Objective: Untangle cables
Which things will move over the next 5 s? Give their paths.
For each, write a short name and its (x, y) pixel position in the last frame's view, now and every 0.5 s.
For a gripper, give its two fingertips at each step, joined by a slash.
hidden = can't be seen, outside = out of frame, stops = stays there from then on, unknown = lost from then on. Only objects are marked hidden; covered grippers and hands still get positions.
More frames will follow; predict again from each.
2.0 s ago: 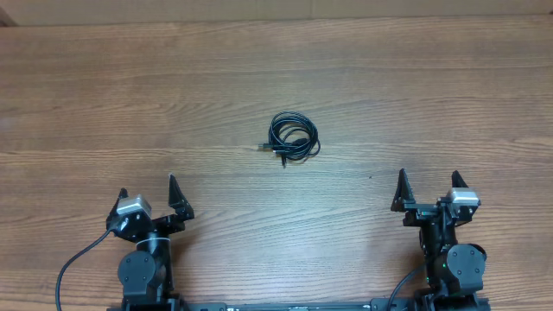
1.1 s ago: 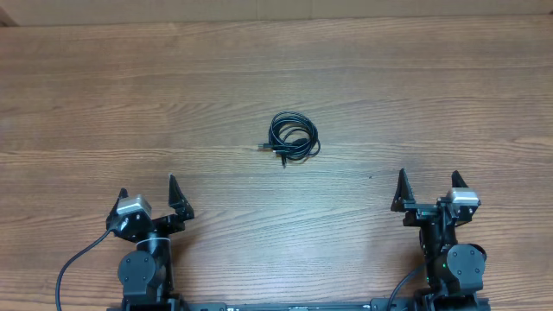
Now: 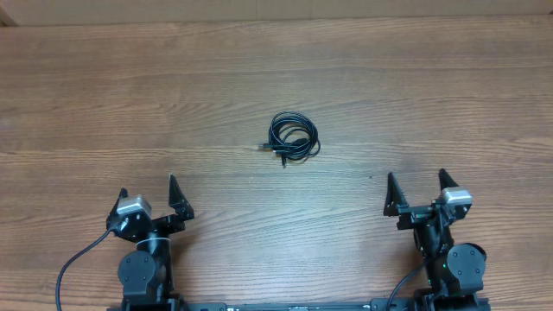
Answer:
thick black cable: (293, 136) (293, 136) (293, 136) (293, 136) (293, 136) (293, 136) (293, 136) (293, 136) (293, 136) (291, 129) (276, 93)
thin black cable with dark plugs: (294, 139) (294, 139) (294, 139) (294, 139) (294, 139) (294, 139) (294, 139) (294, 139) (294, 139) (291, 133) (271, 104)
thin black cable with silver USB plug: (292, 140) (292, 140) (292, 140) (292, 140) (292, 140) (292, 140) (292, 140) (292, 140) (292, 140) (290, 134) (274, 105)
robot's left gripper: (127, 189)/(171, 176) (140, 193)/(185, 185) (87, 115)/(150, 106) (163, 41)/(220, 44) (236, 95)/(279, 100) (257, 112)/(292, 118) (264, 109)/(294, 115) (279, 114)/(279, 114) (274, 116)/(283, 118) (276, 123)/(276, 123) (278, 67)/(278, 67)
robot's right gripper: (392, 175)/(438, 170) (378, 183)/(421, 173) (388, 115)/(435, 104) (363, 106)/(408, 105) (385, 84)/(439, 88) (387, 94)/(441, 98) (387, 98)/(441, 102) (387, 100)/(441, 104) (388, 101)/(442, 106) (388, 103)/(442, 107) (383, 101)/(436, 105)

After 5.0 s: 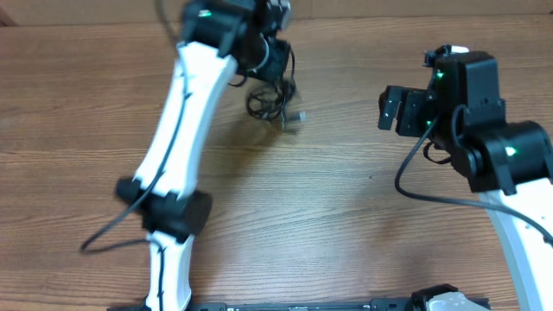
thick black cable: (276, 93) (285, 97) (226, 50) (256, 71) (255, 65) (266, 75) (259, 74) (257, 73) (240, 57) (125, 76) (85, 93)
thin black cable with dark plugs: (271, 104) (286, 115) (223, 62) (257, 92) (248, 89) (256, 113) (249, 109) (255, 111) (281, 103) (213, 126) (166, 144)
thin black cable with silver USB plug: (274, 105) (286, 115) (225, 63) (258, 92) (249, 88) (253, 109) (247, 103) (253, 104) (279, 99) (204, 130) (157, 150)
robot's left gripper: (278, 67)/(278, 67) (273, 51)/(273, 51) (225, 4)/(226, 4) outside outside outside outside outside outside (16, 30)/(16, 30) outside
robot's right gripper: (383, 101)/(436, 105) (317, 93)/(352, 72) (298, 108)/(321, 76) (269, 117)/(289, 88) (268, 118)/(287, 89) (259, 122)/(281, 92) (252, 124)/(275, 96) (240, 125)/(253, 109) (300, 86)/(301, 86) (488, 54)/(488, 54) (407, 69)/(409, 68)

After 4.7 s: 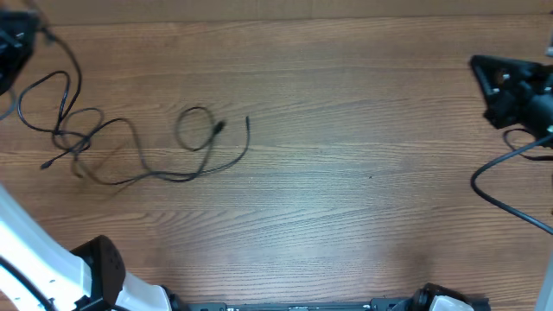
thick black cable: (54, 93) (112, 92) (171, 91) (217, 89) (225, 87) (234, 85) (302, 91) (360, 96) (401, 98) (385, 75) (352, 63)
thin black cable with dark plugs: (156, 144) (176, 143) (197, 142) (215, 141) (228, 143) (240, 145) (253, 155) (265, 158) (276, 155) (268, 143) (261, 140)
thin black cable with silver USB plug: (143, 152) (169, 149) (195, 145) (222, 143) (253, 147) (283, 150) (294, 150) (303, 146) (311, 140) (298, 115) (286, 115)
robot's left gripper: (41, 14)/(41, 13) outside outside outside outside (87, 46)/(87, 46) (134, 41)/(134, 41) outside (284, 54)/(284, 54) (263, 48)/(263, 48) outside
robot's right gripper: (467, 60)/(467, 60) (357, 82)/(378, 72) (295, 106)/(320, 81) (262, 132)/(276, 90) (259, 117)/(259, 116) (365, 66)/(366, 65) (459, 44)/(459, 44) (478, 11)/(478, 11) outside outside outside

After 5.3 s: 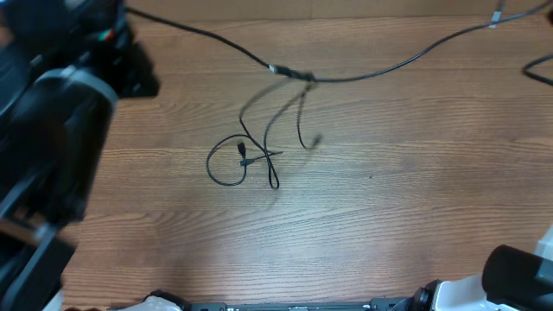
thick black cable: (324, 60) (268, 94) (212, 118) (223, 121) (223, 121) (219, 121) (222, 120) (223, 118) (225, 117) (226, 117) (305, 100)
thin black cable with dark plugs: (257, 143) (276, 165) (283, 166) stops
thin black cable with silver USB plug: (276, 125) (289, 158) (281, 162) (278, 162) (278, 162) (278, 162) (278, 162) (279, 162) (280, 163) (282, 168) (293, 161)
robot's right gripper: outside outside (273, 62)/(299, 25) (239, 88)/(258, 48) (207, 121)/(215, 70) (198, 121)/(197, 66) (187, 121)/(184, 64) (256, 38)/outside (191, 83)/(191, 36) (194, 59)/(194, 59) outside

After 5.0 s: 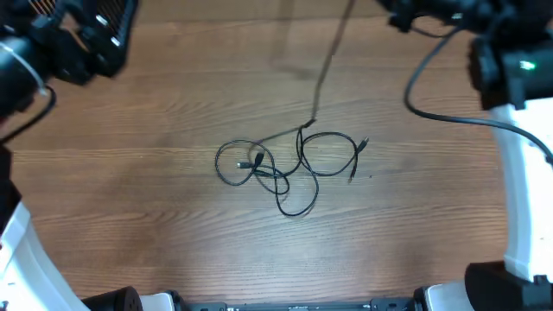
thick black cable: (311, 99) (389, 86) (435, 98) (414, 130) (389, 127) (380, 121) (330, 135) (313, 143) (432, 124) (527, 104) (527, 88)
thin black cable with silver USB plug: (294, 161) (320, 162) (330, 178) (319, 198) (320, 203) stops
robot's left gripper: outside (222, 40)/(273, 67) (285, 91)/(321, 127) (267, 85)/(303, 120) (162, 44)/(222, 57) (36, 62)/(93, 43) (28, 64)/(88, 44) (37, 64)/(95, 44) (51, 74)/(104, 59) (61, 73)/(114, 61) (66, 72)/(120, 61)
robot's right gripper: outside outside outside outside outside outside (283, 50)/(283, 50) outside outside outside (544, 32)/outside

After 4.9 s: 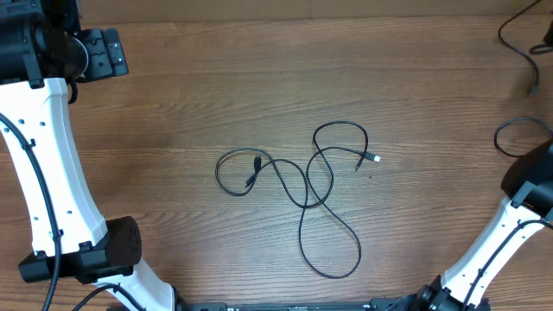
thick black cable: (527, 86) (527, 95) (525, 91) (525, 91) (525, 91) (523, 86) (521, 82) (521, 82) (521, 82) (520, 79) (519, 73)
robot's left gripper: (65, 70)/(118, 58) (70, 75)/(123, 64) (73, 76)/(125, 67) (74, 77)/(125, 69) (75, 78)/(126, 70) (82, 82)/(130, 74) (95, 76)/(136, 69) (97, 78)/(136, 72) stops
robot's right gripper: outside (532, 22)/outside outside (518, 134)/(518, 134) (509, 151)/(509, 151) (519, 92)/(519, 92) (521, 93)/(521, 93) (538, 144)/(538, 144) (525, 158)/(525, 158) (527, 148)/(527, 148) (522, 102)/(522, 102)

